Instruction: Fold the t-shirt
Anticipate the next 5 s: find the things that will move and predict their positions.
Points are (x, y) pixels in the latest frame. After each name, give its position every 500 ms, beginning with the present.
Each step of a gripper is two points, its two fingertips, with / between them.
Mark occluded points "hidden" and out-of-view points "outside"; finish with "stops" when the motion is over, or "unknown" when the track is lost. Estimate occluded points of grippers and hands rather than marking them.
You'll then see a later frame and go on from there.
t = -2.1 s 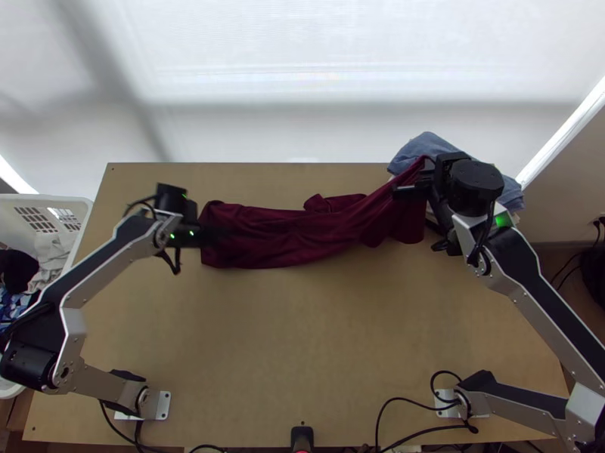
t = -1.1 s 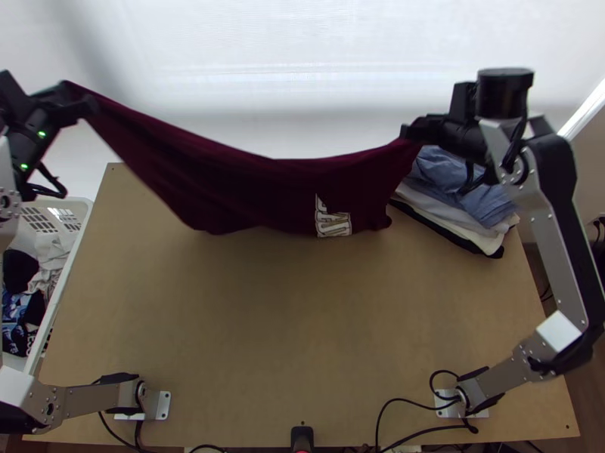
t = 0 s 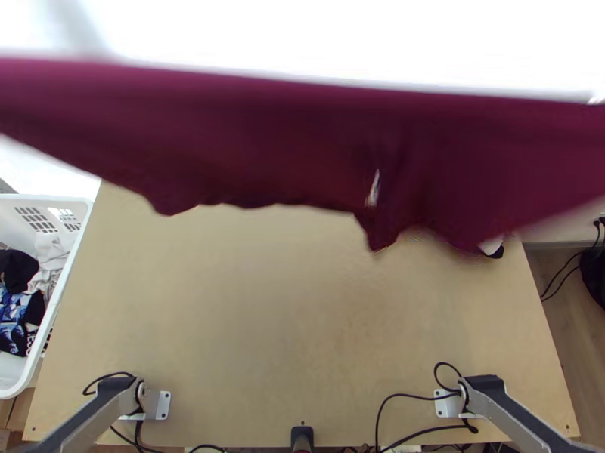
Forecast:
maroon t-shirt: (312, 151) (321, 330) (294, 352) (296, 333) (295, 308) (289, 270) (290, 271) (291, 278) (291, 282) stops
robot's left gripper: outside outside (51, 243)/(88, 228) (122, 217)/(147, 202) (143, 206)/(169, 187) (132, 177)/(156, 157) (143, 183)/(168, 163) (141, 212)/(166, 192) (144, 228)/(170, 210) (162, 229)/(162, 229) (150, 219)/(150, 219)
robot's right gripper: outside outside (508, 223)/(508, 223) (429, 204)/(429, 204) (409, 183)/(409, 183) (406, 151)/(406, 151) (400, 168)/(400, 168) (404, 183)/(404, 183) (403, 218)/(403, 218) (409, 229)/(409, 229) (437, 269)/(437, 269)

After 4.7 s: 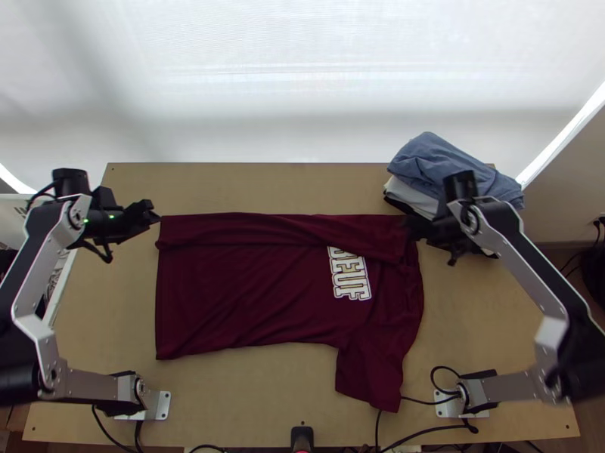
robot's left gripper: (155, 221)/(155, 221) (153, 223)/(153, 223) (152, 222)/(152, 222) (151, 223)/(151, 223) (154, 244)/(154, 244) (151, 295)/(151, 295) (148, 355)/(148, 355) (154, 357)/(154, 357) (159, 355)/(159, 355) (154, 350)/(154, 350) (149, 336)/(149, 336)
robot's right gripper: (420, 236)/(420, 236) (432, 303)/(432, 303) (420, 333)/(420, 333) (412, 333)/(412, 333) (410, 334)/(410, 334) (406, 335)/(406, 335) (406, 334)/(406, 334) (406, 334)/(406, 334) (406, 332)/(406, 332) (413, 330)/(413, 330) (419, 323)/(419, 323)

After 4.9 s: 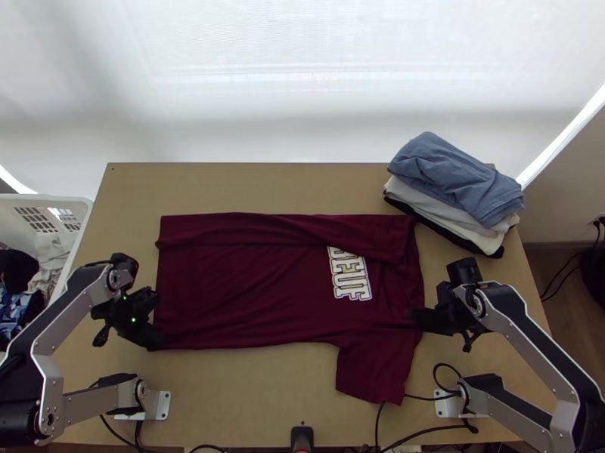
maroon t-shirt: (291, 286) (292, 277) (291, 264) (288, 250) (286, 245) (286, 245) (286, 245) (286, 245) (287, 245) (278, 246) (237, 249)
robot's left gripper: (150, 344)/(150, 344) (147, 298)/(152, 300) (132, 265)/(165, 271) (130, 230)/(164, 232) (150, 219)/(150, 219) (137, 192)/(137, 192) (136, 216)/(136, 216) (147, 234)/(147, 234) (174, 239)/(174, 239) (176, 246)/(176, 246) (104, 242)/(104, 242)
robot's right gripper: (419, 326)/(419, 326) (416, 299)/(416, 299) (410, 264)/(410, 264) (406, 222)/(406, 222) (399, 207)/(399, 207) (431, 164)/(431, 164) (406, 185)/(406, 185) (410, 174)/(410, 174) (413, 167)/(413, 167) (421, 165)/(421, 165) (423, 165)/(423, 165)

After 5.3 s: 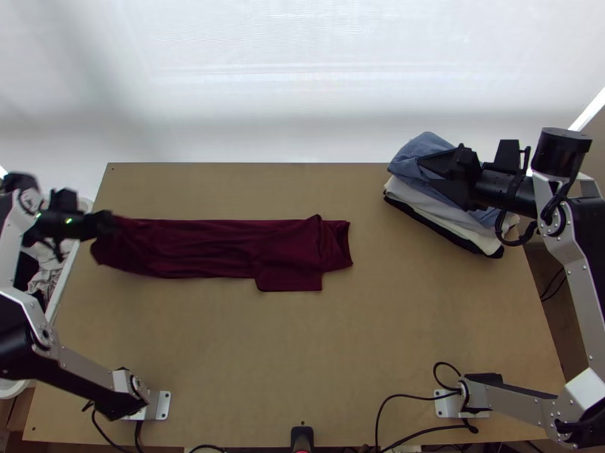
maroon t-shirt: (226, 249) (259, 243) (268, 247) (278, 250) (282, 251) stops
robot's left gripper: (122, 225)/(122, 225) (204, 195)/(204, 195) (256, 205)/(256, 205) (292, 215)/(292, 215) (308, 196)/(308, 196) (259, 169)/(259, 169) (209, 151)/(209, 151) (197, 150)/(197, 150) stops
robot's right gripper: (422, 168)/(422, 168) (422, 168)/(422, 168) (424, 166)/(424, 166) (426, 165)/(426, 165) (405, 184)/(405, 184) (335, 226)/(335, 226) (302, 234)/(302, 234) (301, 242)/(301, 242) (311, 244)/(311, 244) (313, 245)/(313, 245) (337, 238)/(337, 238)

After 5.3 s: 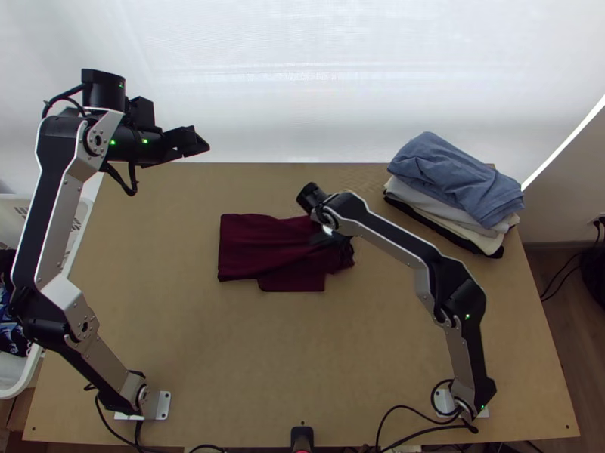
robot's right gripper: (350, 229)/(350, 229) (335, 192)/(335, 192) (334, 210)/(334, 210) (336, 219)/(336, 219) (333, 250)/(333, 250) (330, 248)/(330, 248) (331, 247)/(331, 247) (332, 250)/(332, 250) (333, 256)/(333, 256) (345, 275)/(345, 275) (339, 239)/(339, 239)

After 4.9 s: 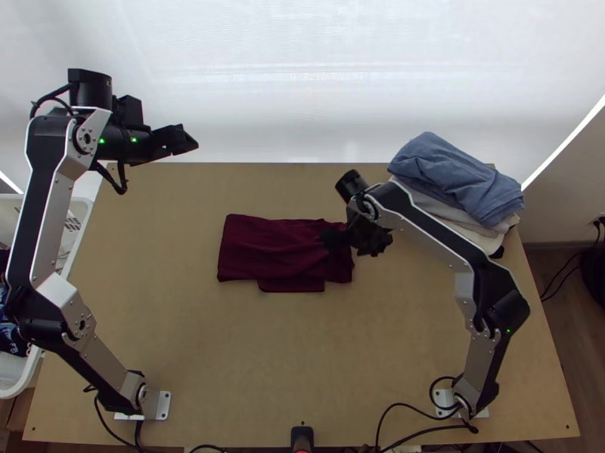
robot's right gripper: (342, 250)/(342, 250) (340, 230)/(340, 230) (336, 225)/(336, 225) (340, 229)/(340, 229) (342, 232)/(342, 232) (334, 215)/(334, 215) (344, 211)/(344, 211) (347, 216)/(347, 216) (343, 231)/(343, 231) (317, 240)/(317, 240) (333, 231)/(333, 231)

